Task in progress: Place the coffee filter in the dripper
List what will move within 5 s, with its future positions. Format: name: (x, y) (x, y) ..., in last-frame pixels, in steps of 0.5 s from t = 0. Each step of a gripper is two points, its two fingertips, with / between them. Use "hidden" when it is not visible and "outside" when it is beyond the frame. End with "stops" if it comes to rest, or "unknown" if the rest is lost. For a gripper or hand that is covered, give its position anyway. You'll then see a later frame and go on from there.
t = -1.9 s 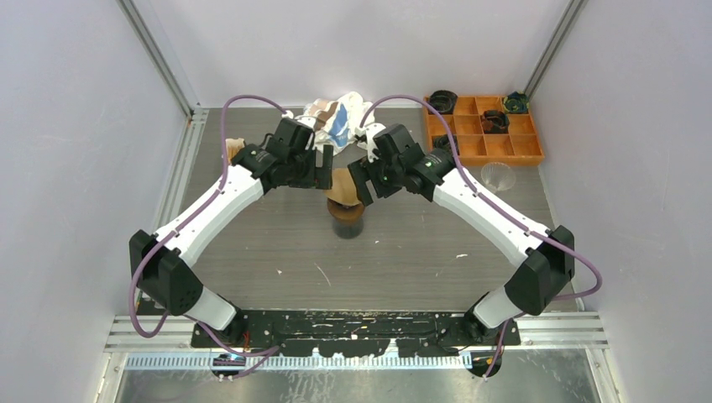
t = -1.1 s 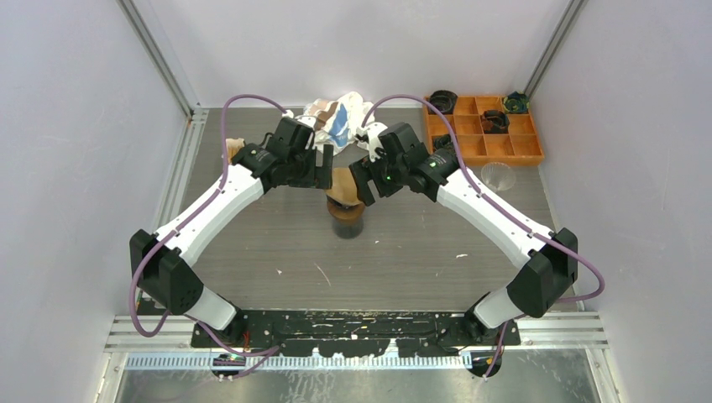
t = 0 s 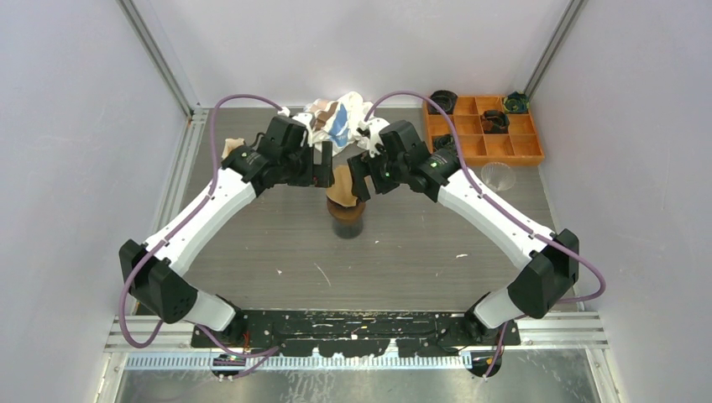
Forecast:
robot's right gripper: (354, 192)/(380, 178) (352, 191)/(377, 178) (352, 196)/(377, 183) (354, 175)/(366, 170) (359, 180)/(362, 178) (354, 183)/(367, 177) (355, 181)/(377, 171) (358, 184)/(382, 172) (355, 192)/(379, 182) stops

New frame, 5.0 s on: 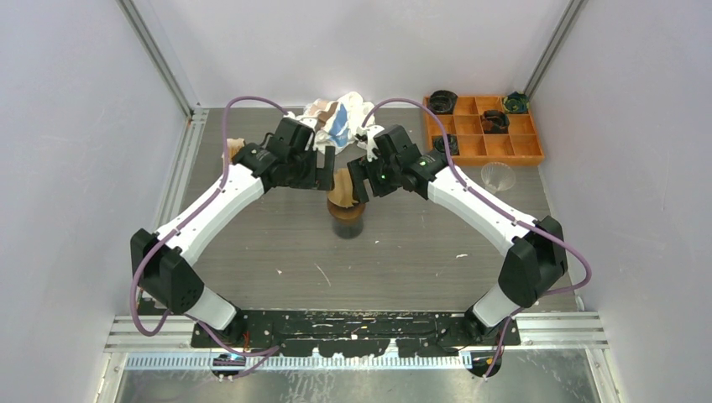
robot's left gripper: (299, 182)/(333, 185) (311, 177)/(342, 179) (309, 181)/(341, 183) (305, 181)/(338, 183) (305, 180)/(337, 184) (306, 180)/(338, 184) (307, 179)/(339, 183) (305, 172)/(338, 176) (285, 187)/(318, 190) (253, 196)/(289, 199) (233, 187)/(271, 189)
robot's right gripper: (355, 196)/(379, 185) (355, 196)/(379, 185) (355, 196)/(379, 185) (355, 196)/(380, 184) (357, 195)/(382, 182) (352, 188)/(378, 178) (352, 188)/(378, 178) (351, 188)/(377, 177) (363, 179)/(391, 167) (411, 160)/(444, 158) (452, 152)/(483, 158)

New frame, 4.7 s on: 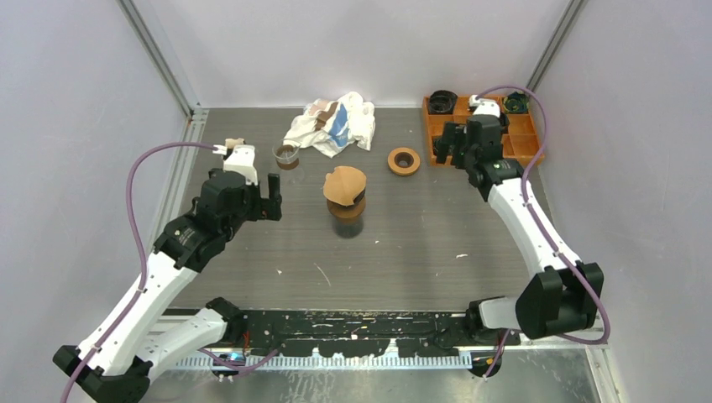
small glass carafe: (288, 163) (288, 163) (288, 163) (288, 163) (288, 163) (287, 167) (298, 207) (312, 241) (329, 254) (343, 259) (348, 259)
robot's left gripper: (241, 193)/(279, 196) (239, 181)/(276, 180) (253, 155)/(285, 148) (258, 148)/(278, 141) (269, 156)/(279, 154) (275, 161)/(277, 160) (279, 194)/(281, 194) (296, 230)/(299, 230) (317, 248)/(320, 248) (334, 248)/(337, 249) (330, 246)/(344, 250)
robot's right gripper: (443, 151)/(475, 155) (448, 152)/(479, 158) (441, 154)/(470, 161) (434, 157)/(462, 163) (432, 157)/(460, 163) (428, 159)/(455, 165) (418, 172)/(442, 178) (408, 181)/(433, 184) stops

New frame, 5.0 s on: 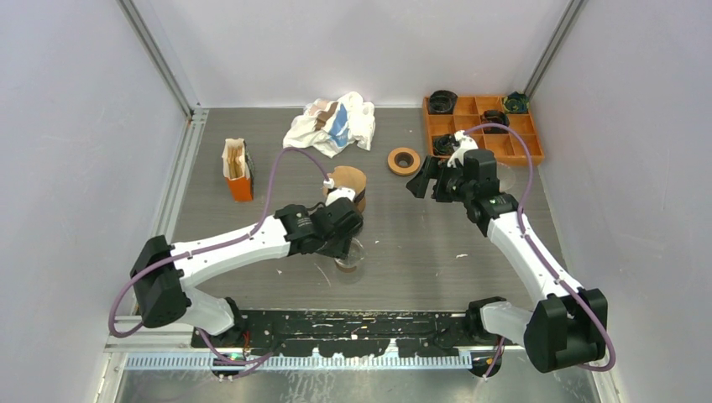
wooden ring holder: (404, 161) (404, 161) (404, 161) (404, 161) (404, 161) (404, 161) (403, 166) (408, 177) (404, 201) (384, 226) (359, 241)
robot's left gripper: (329, 246)/(345, 250) (300, 223)/(330, 227) (255, 207)/(289, 205) (237, 207)/(272, 206) stops
robot's right gripper: (408, 185)/(433, 187) (409, 178)/(435, 181) (409, 165)/(434, 169) (407, 161)/(429, 164) (407, 161)/(427, 164) (409, 164)/(421, 166) (408, 168)/(419, 169) (414, 177)/(425, 178) (414, 203)/(426, 202) (391, 225)/(403, 221) (363, 234)/(374, 228)

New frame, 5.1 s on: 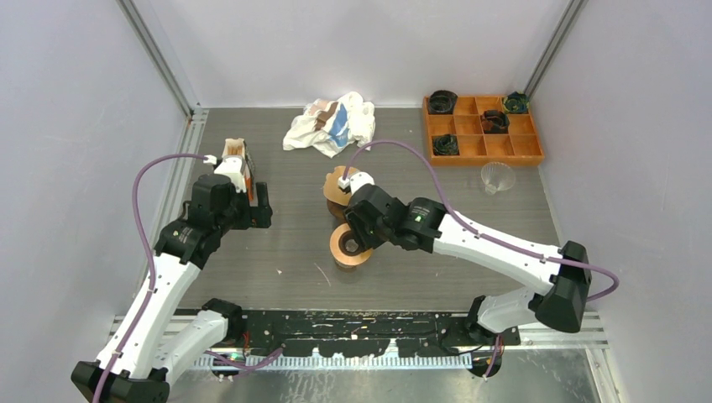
robot's right gripper: (358, 238)/(369, 231) (356, 242)/(367, 235) (354, 243)/(364, 236) (350, 244)/(366, 234) (353, 236)/(374, 223) (394, 200)/(423, 194) (455, 173)/(484, 181) (505, 162)/(526, 181) (512, 172)/(526, 189) (506, 182)/(509, 187) (503, 182)/(504, 183)

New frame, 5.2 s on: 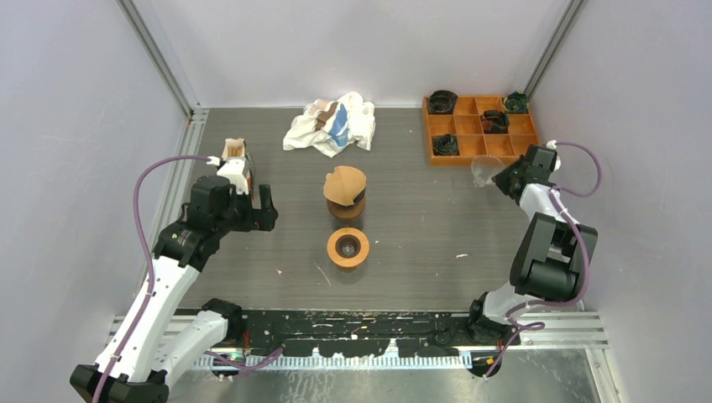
clear glass dripper cone: (487, 170) (461, 169) (435, 182) (406, 197) (377, 216) (354, 232) (348, 236) stops
robot's left gripper: (242, 211)/(276, 212) (253, 215)/(285, 215) (267, 224)/(293, 218) (278, 229)/(299, 219) (290, 227)/(310, 218) (300, 228)/(319, 221) (309, 231)/(327, 225) (315, 234)/(329, 230) (326, 239)/(334, 237) stops
robot's right gripper: (493, 179)/(495, 180) (470, 176)/(471, 177) (441, 187)/(443, 188) (415, 196)/(417, 196) (384, 212)/(386, 211) (361, 230)/(363, 229) (355, 231)/(357, 230) stops

